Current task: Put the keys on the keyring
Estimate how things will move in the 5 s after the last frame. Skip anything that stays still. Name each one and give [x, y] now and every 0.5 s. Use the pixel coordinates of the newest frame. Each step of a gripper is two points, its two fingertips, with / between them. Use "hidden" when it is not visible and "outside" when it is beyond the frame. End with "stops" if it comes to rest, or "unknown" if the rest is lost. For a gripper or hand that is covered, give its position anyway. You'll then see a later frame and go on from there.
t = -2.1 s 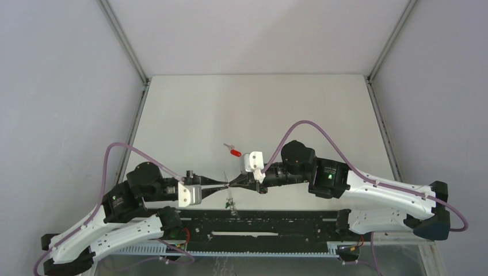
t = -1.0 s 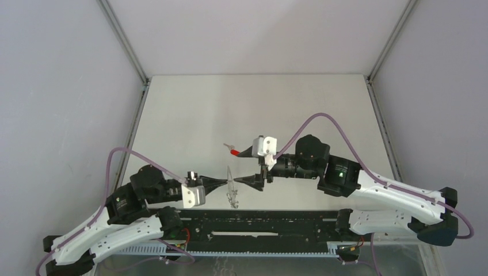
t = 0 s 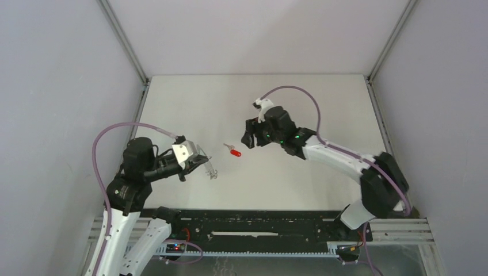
large metal keyring: [207, 161] [220, 185] [218, 187] [209, 181] [210, 181] [210, 185] [209, 180] [219, 186] [213, 182] [219, 184] [220, 186]
key with red tag: [233, 150] [233, 150] [233, 150] [233, 150] [233, 151] [240, 156] [252, 175] [255, 180] stops
key with green tag: [211, 173] [229, 202] [233, 208] [212, 193] [214, 192] [208, 195] [209, 192] [227, 199] [216, 192] [228, 198] [227, 198]
robot's left gripper: [208, 158]/[208, 158] [207, 169]/[207, 169] [207, 173]/[207, 173] [208, 177]/[208, 177] [209, 178]/[209, 178] [209, 177]/[209, 177] stops
robot's right gripper: [242, 140]/[255, 135] [225, 147]/[235, 143] [229, 150]/[237, 146] [232, 149]/[233, 148] [233, 149]/[233, 149] [243, 154]/[243, 154] [254, 172]/[254, 172] [254, 172]/[263, 165] [253, 175]/[270, 165] [252, 171]/[270, 162] [251, 171]/[267, 164]

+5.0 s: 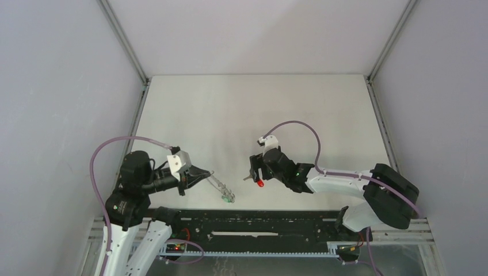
key with red tag: [255, 180] [255, 180] [255, 180] [255, 180] [254, 180] [254, 180] [253, 182] [253, 189] [262, 190] stops
key with green tag: [226, 197] [215, 193] [217, 191] [217, 191] [213, 193] [214, 193] [218, 189] stops
robot's right gripper: [251, 171]/[267, 164] [250, 173]/[261, 168] [251, 172]/[257, 169] [253, 174]/[258, 172] [255, 175]/[257, 174] [256, 175]/[256, 175] [251, 176]/[251, 176] [254, 181]/[254, 181] [262, 185]/[262, 185] [262, 184]/[268, 180] [262, 184]/[265, 183]

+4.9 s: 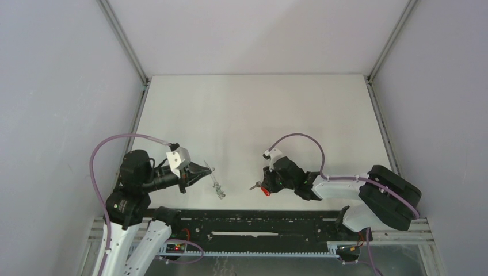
large metal keyring: [214, 181] [215, 182] [216, 180] [216, 182] [220, 185] [224, 183] stops
key with red tag: [261, 188] [261, 188] [261, 188] [252, 191] [235, 188] [230, 190] [230, 187] [228, 185] stops
key with green tag: [219, 190] [218, 192] [220, 189] [218, 192] [220, 194] [223, 191] [227, 194] stops
robot's left gripper: [211, 170]/[211, 170] [211, 170]/[211, 170] [211, 170]/[211, 170] [213, 172]/[213, 172] [219, 176]/[219, 176] [221, 174]/[221, 174] stops
robot's right gripper: [262, 185]/[265, 183] [262, 184]/[263, 183] [262, 184]/[262, 184] [252, 186]/[252, 186] [235, 184]/[235, 184] [229, 186]/[229, 186] [227, 180]/[227, 180] [225, 178]/[225, 178] stops

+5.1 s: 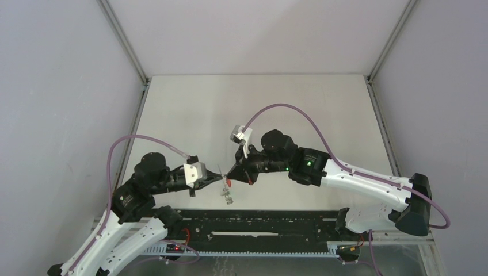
large metal keyring: [225, 185] [226, 185] [227, 184] [229, 184] [231, 184] [231, 184] [231, 186] [230, 187] [230, 191] [230, 194] [228, 195]
key with green tag: [225, 194] [227, 195] [227, 196] [229, 196] [232, 197] [232, 198] [234, 197] [234, 198] [233, 198] [240, 198] [234, 204]
robot's left gripper: [223, 177]/[223, 177] [223, 177]/[223, 177] [223, 175]/[223, 175] [226, 174]/[226, 174] [228, 178]/[228, 178] [228, 177]/[228, 177] [228, 177]/[228, 177] [230, 175]/[230, 176] [228, 179]/[228, 184] [228, 183]/[228, 184] [228, 185]/[228, 185]
robot's right gripper: [228, 175]/[228, 175] [229, 175]/[229, 175] [229, 176]/[229, 176] [235, 177]/[236, 168] [239, 178]/[238, 163] [233, 182]/[231, 173] [230, 179]/[230, 174] [232, 176]/[232, 176] [230, 180]/[230, 180] [227, 181]/[227, 181] [226, 184]/[226, 184]

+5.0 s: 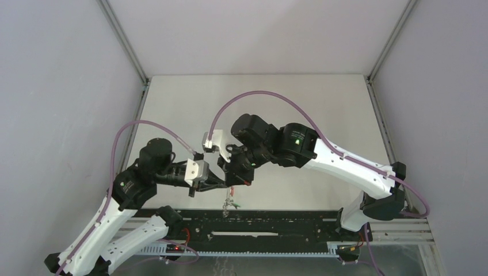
large metal keyring: [228, 196] [231, 187] [234, 180] [233, 179] [233, 179] [233, 177] [233, 175] [233, 176] stops
key with red tag: [232, 191] [234, 185] [236, 176] stops
key with green tag: [233, 204] [240, 199] [242, 195] [233, 192] [236, 192] stops
robot's left gripper: [228, 186]/[228, 186] [228, 178]/[228, 178] [230, 169]/[230, 169] stops
robot's right gripper: [226, 184]/[226, 184] [239, 183]/[240, 171] [237, 164]/[237, 162] [239, 170]/[239, 160] [237, 167]/[236, 160] [234, 167]/[233, 163] [233, 166]/[233, 166] [235, 168]/[235, 168] [237, 169]/[237, 166] [237, 169]/[236, 152] [230, 168]/[229, 160]

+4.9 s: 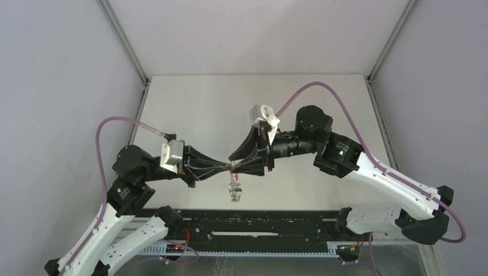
large metal keyring: [233, 179] [233, 180] [233, 185] [232, 190] [232, 183] [235, 174] stops
key with red tag: [236, 176] [236, 177] [236, 182] [235, 187] [234, 179] [237, 171] stops
key with green tag: [237, 190] [238, 193] [235, 197] [233, 200] [234, 196] [237, 188] stops
robot's left gripper: [230, 166]/[230, 166] [231, 169]/[231, 169] [231, 173]/[231, 181] [231, 180]/[231, 180] [229, 173]/[229, 173] [231, 163]/[231, 163] stops
robot's right gripper: [230, 170]/[229, 159] [229, 167]/[229, 167] [232, 176]/[232, 176] [230, 179]/[230, 179] [247, 167]/[249, 157] [238, 164]/[238, 161] [237, 165]/[237, 165] [238, 166]/[238, 166] [246, 160]/[245, 150] [236, 163]/[235, 156] [233, 161]/[233, 161]

